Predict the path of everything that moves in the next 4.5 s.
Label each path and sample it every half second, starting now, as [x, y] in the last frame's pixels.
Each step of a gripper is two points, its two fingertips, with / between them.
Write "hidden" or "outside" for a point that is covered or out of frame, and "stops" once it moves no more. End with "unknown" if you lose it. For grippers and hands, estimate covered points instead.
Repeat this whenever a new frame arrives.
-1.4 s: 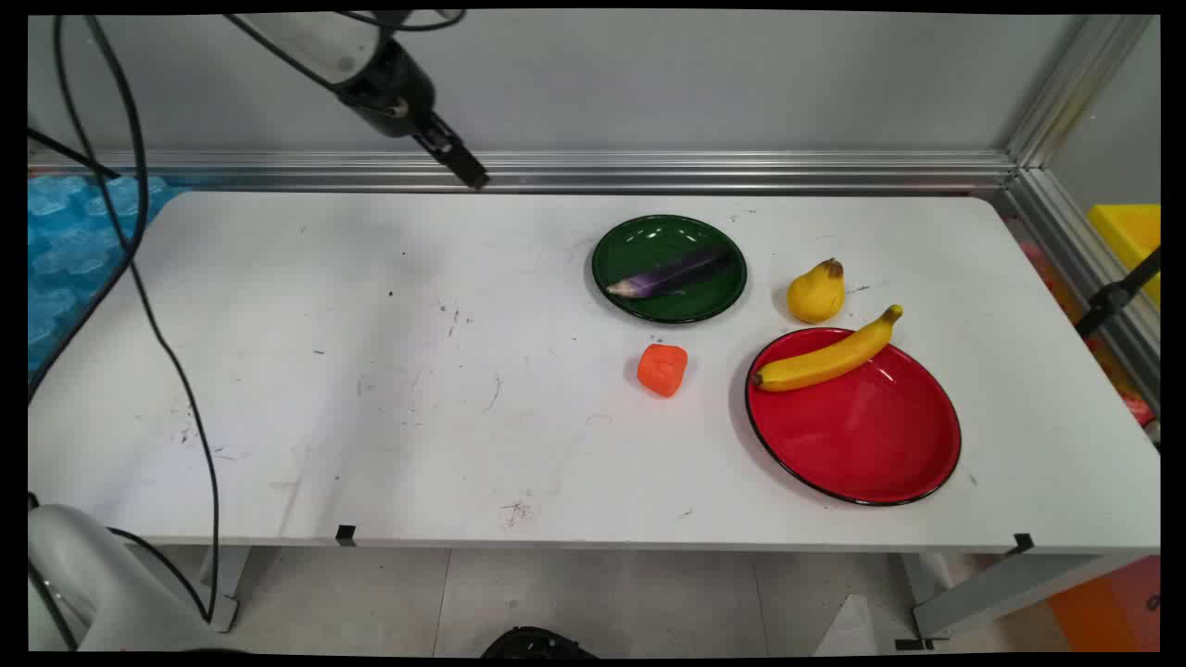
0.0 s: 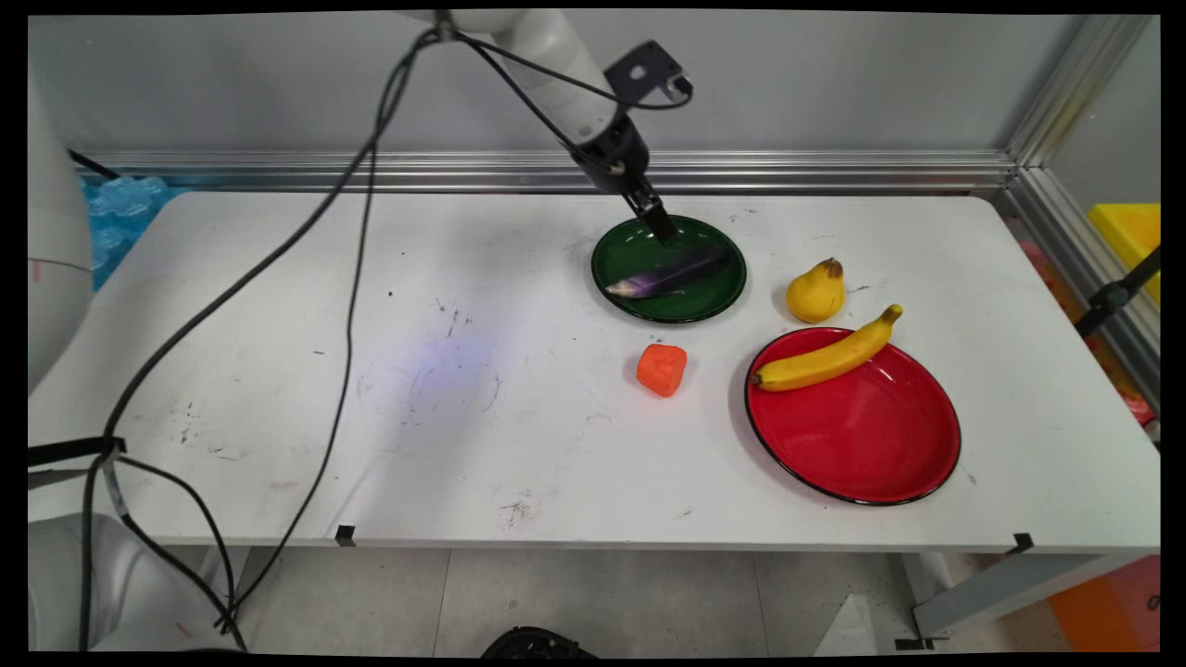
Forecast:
purple eggplant: [671, 274] [671, 274] [668, 264] [665, 252] [658, 243] [633, 265] [618, 322] [622, 386] [638, 428] [644, 441]
robot gripper: [663, 239]/[671, 230] [687, 270]/[692, 253] [686, 267]/[692, 250] [680, 256]/[687, 241] [671, 249]/[678, 236] [644, 275]/[653, 259] [622, 336]/[635, 315] [618, 400]/[632, 378] [630, 443]/[641, 419] [644, 469]/[655, 423]

